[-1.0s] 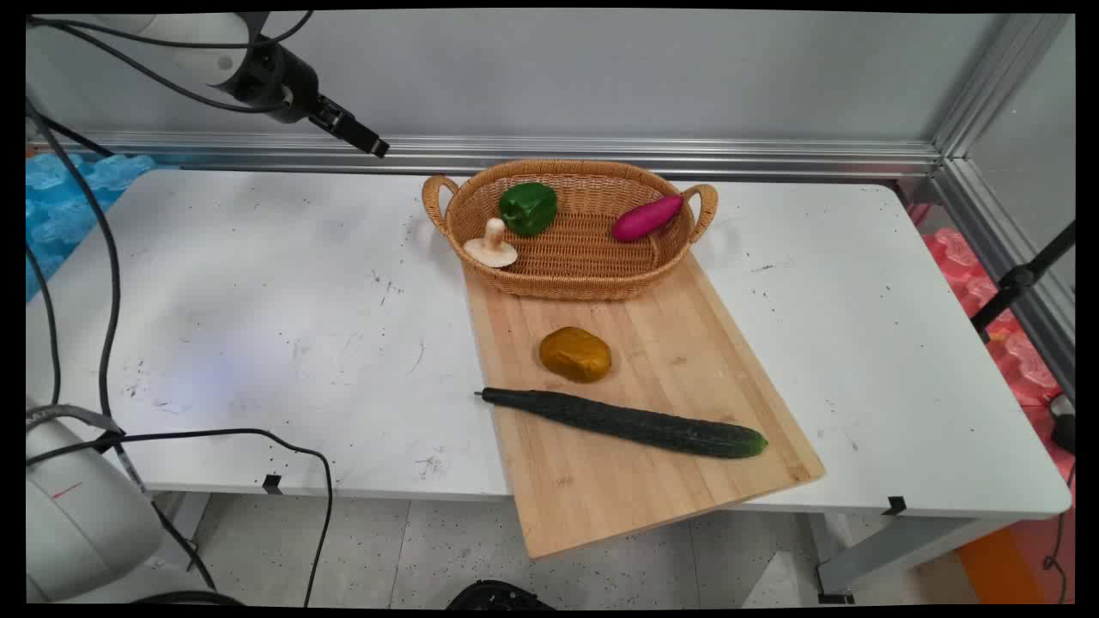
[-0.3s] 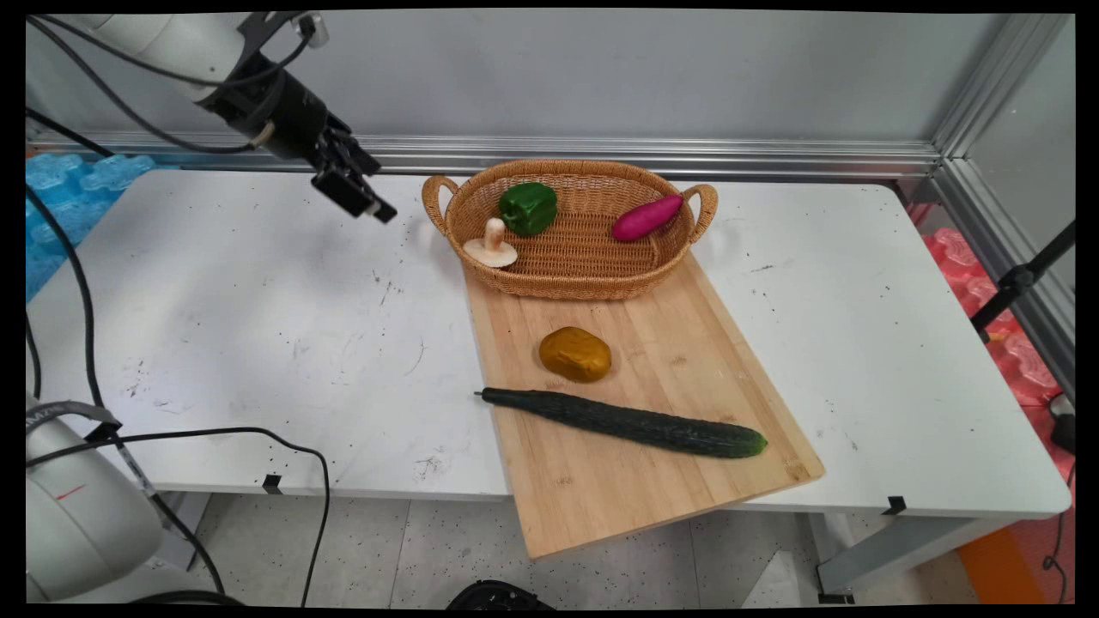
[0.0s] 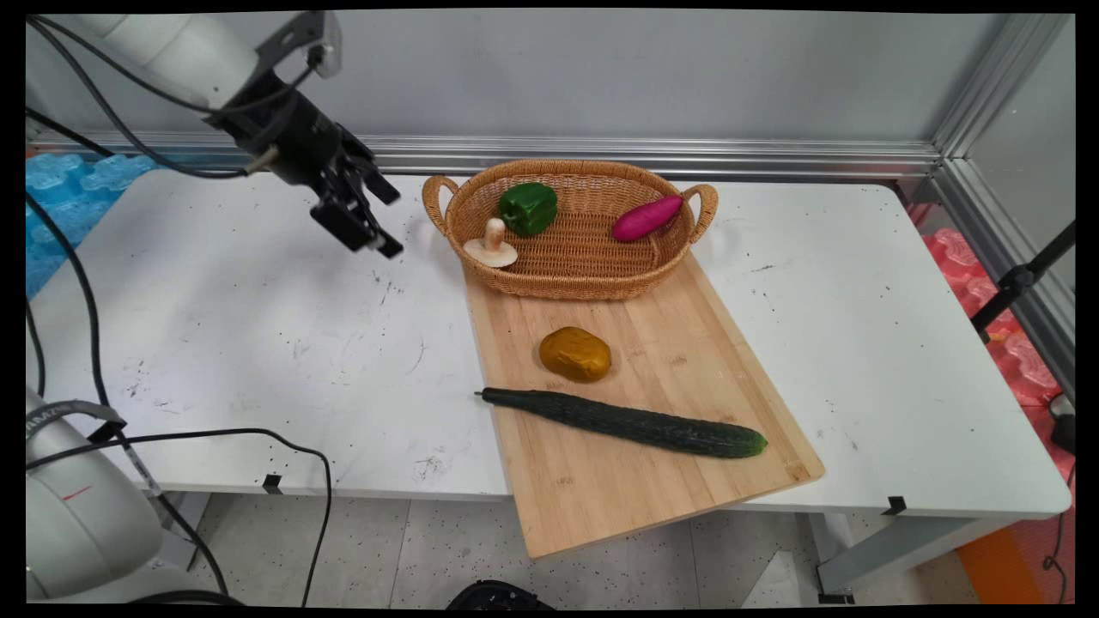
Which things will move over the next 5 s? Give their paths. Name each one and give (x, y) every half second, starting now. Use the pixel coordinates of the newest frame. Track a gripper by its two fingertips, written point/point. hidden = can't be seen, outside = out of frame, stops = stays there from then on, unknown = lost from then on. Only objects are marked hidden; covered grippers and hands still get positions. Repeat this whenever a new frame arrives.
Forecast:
yellow-brown potato: (575, 354) (575, 354) (575, 354) (575, 354) (575, 354) (572, 338) (568, 312) (563, 287) (560, 260) (557, 232) (555, 211)
black robot gripper: (397, 252)/(395, 197) (441, 301)/(455, 241) (489, 333)/(510, 271) (525, 361)/(550, 302) (550, 378)/(576, 324) (558, 365)/(580, 316) (557, 334)/(574, 289) (557, 304)/(567, 263) (557, 274)/(562, 237) (559, 246)/(557, 211) (560, 225)/(553, 192)

